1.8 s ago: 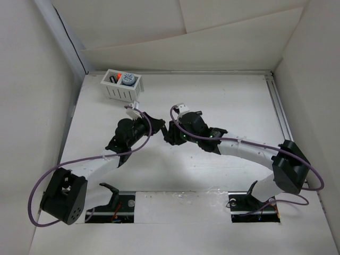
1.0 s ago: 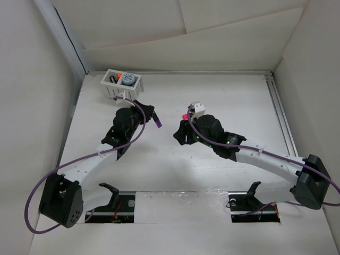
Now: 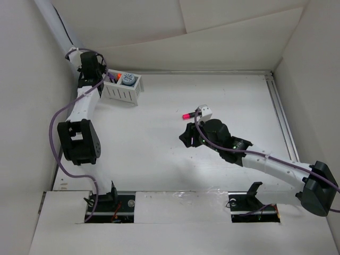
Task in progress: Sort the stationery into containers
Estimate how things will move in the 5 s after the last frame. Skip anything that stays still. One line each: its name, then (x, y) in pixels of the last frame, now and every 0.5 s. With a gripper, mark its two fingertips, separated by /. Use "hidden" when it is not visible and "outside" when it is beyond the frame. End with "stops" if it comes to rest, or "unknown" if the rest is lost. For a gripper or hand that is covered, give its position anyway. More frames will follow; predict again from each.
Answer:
robot's left gripper: (96, 67)/(98, 64) (93, 65)/(95, 63) (98, 66)/(100, 64) (101, 65)/(104, 63) (105, 70)/(109, 67) (140, 92)/(146, 89) (151, 118)/(157, 116) (155, 120)/(160, 120) (156, 121)/(161, 121) stops
robot's right gripper: (179, 136)/(187, 133) (179, 137)/(187, 134) (179, 137)/(187, 134) (180, 135)/(188, 133) (186, 133)/(186, 133) (195, 127)/(200, 127) (191, 113)/(203, 116) (194, 110)/(204, 115) (194, 111)/(200, 114) (194, 114)/(197, 115) (195, 119)/(198, 120)

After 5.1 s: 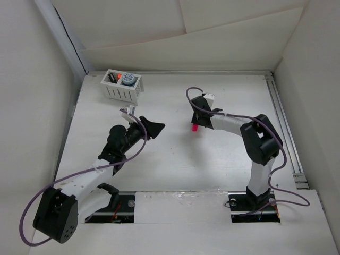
pink-capped black highlighter: (195, 122) (191, 126) (191, 126) (191, 126) (191, 125) (181, 124) (175, 132) (172, 134) (171, 132) (164, 125) (145, 104)
robot's left gripper: (158, 124)/(164, 124) (161, 121)/(167, 121) (161, 124)/(168, 123) (162, 121)/(169, 120) (163, 123)/(170, 121) (169, 122)/(174, 120) (168, 122)/(172, 121) (169, 122)/(173, 121) (171, 120)/(173, 119) (167, 118)/(168, 117) (142, 90)/(143, 88)
robot's right gripper: (196, 120)/(199, 121) (191, 121)/(191, 121) (188, 127)/(198, 127) (191, 131)/(195, 131) (192, 130)/(196, 130) (181, 132)/(185, 131) (176, 137)/(180, 136) (173, 137)/(176, 136) (170, 137)/(176, 134) (170, 130)/(182, 125) (180, 132)/(192, 128)

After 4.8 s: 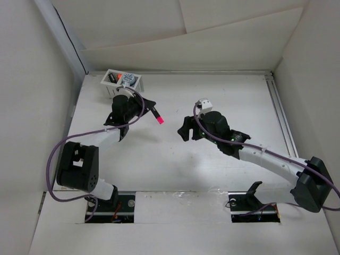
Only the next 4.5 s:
pink-capped black highlighter: (157, 115) (125, 85) (105, 70) (108, 73) (110, 75) hidden (111, 76) stops
robot's left gripper: (153, 103)/(155, 102) (114, 69)/(116, 67) (92, 62)/(93, 60) (95, 63)/(97, 61) (100, 66)/(102, 64) (104, 66)/(107, 64) (96, 66)/(111, 53) (94, 73)/(110, 59) (108, 110)/(122, 102) (109, 123)/(123, 117)
robot's right gripper: (178, 131)/(191, 127) (180, 135)/(192, 131) (179, 134)/(190, 130) (178, 135)/(189, 130) (177, 136)/(189, 131) (178, 136)/(189, 131) (179, 135)/(191, 130) (186, 129)/(201, 125) (191, 127)/(207, 124) (195, 128)/(211, 125)

